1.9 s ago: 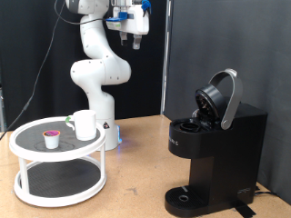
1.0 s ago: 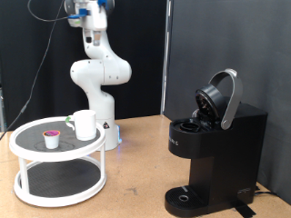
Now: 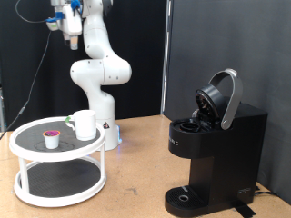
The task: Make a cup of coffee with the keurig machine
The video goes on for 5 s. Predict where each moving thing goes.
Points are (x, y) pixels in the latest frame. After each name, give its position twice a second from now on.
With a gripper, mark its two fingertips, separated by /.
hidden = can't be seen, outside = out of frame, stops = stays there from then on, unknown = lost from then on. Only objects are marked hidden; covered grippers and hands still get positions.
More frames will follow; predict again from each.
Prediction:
gripper: (69, 46)/(73, 49) (56, 44)/(59, 47) (54, 45)/(58, 48) (55, 53)/(59, 56) (54, 65)/(56, 69) (52, 75)/(54, 80) (50, 85)/(53, 91) (49, 93)/(52, 99) (49, 101)/(52, 108) (49, 110)/(52, 118) (49, 117)/(53, 125)

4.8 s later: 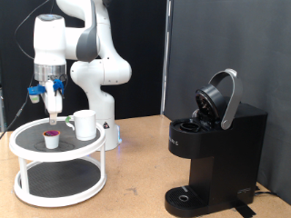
white coffee pod with purple top: (52, 139) (52, 139) (52, 139) (52, 139) (52, 139) (52, 139) (52, 138) (53, 136) (56, 124) (69, 122) (88, 114)
gripper: (49, 114)/(53, 123) (49, 119)/(52, 128) (46, 123)/(50, 132) (46, 128)/(49, 136) (49, 132)/(53, 141) (51, 132)/(55, 142) (51, 134)/(54, 140) (53, 133)/(55, 138) (55, 120)/(58, 125) (68, 118)/(70, 122) (93, 108)/(96, 111)

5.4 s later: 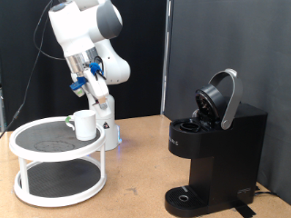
white coffee pod with purple top: (103, 109) (113, 100) (130, 87) (142, 78) (150, 71) (158, 65) (164, 63) (168, 64) (179, 77) (185, 89) (183, 98)
gripper: (101, 105)/(104, 108) (110, 99)/(113, 101) (128, 85)/(132, 86) (141, 71)/(146, 71) (150, 65)/(155, 64) (156, 62)/(162, 61) (158, 61)/(163, 60) (163, 62)/(171, 62) (174, 74)/(183, 76) (180, 85)/(189, 88) (178, 95)/(188, 97)

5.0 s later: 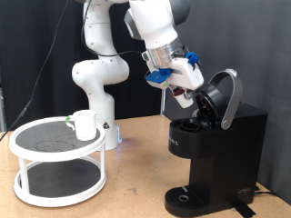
white coffee pod with purple top: (183, 98) (181, 104) (183, 112) (186, 118) (187, 121) (188, 122) (189, 125) stops
gripper: (178, 95)/(188, 97) (177, 101)/(186, 104) (179, 108)/(187, 112) (181, 114)/(190, 118) (183, 117)/(192, 121) (183, 118)/(192, 122) (180, 117)/(194, 124) (182, 117)/(198, 124) (181, 115)/(197, 122) (175, 106)/(191, 110) (168, 89)/(182, 91)

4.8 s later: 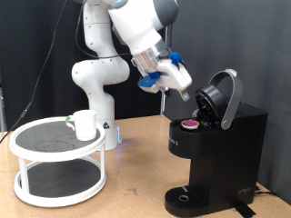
gripper: (170, 96)/(185, 99) (165, 81)/(179, 82) (168, 78)/(182, 79) (182, 63)/(197, 62) (197, 50)/(213, 46) (212, 43)/(230, 39) (226, 41)/(245, 37) (235, 46)/(256, 43) (242, 52)/(263, 49) (245, 56)/(264, 54) (248, 61)/(254, 61)

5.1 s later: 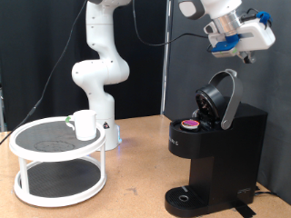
black Keurig lid with silver handle: (219, 99) (219, 99) (218, 99) (218, 99) (218, 99) (218, 99) (217, 99) (214, 99) (212, 100) (208, 103) (206, 104)
gripper: (248, 62)/(250, 62) (242, 72)/(242, 72) (238, 76)/(238, 76) (234, 75)/(234, 75) (234, 72)/(234, 72) (233, 71)/(233, 71) (231, 70)/(231, 70) (224, 70)/(224, 70) (218, 70)/(218, 70) (208, 72)/(208, 72) (195, 78)/(195, 78)

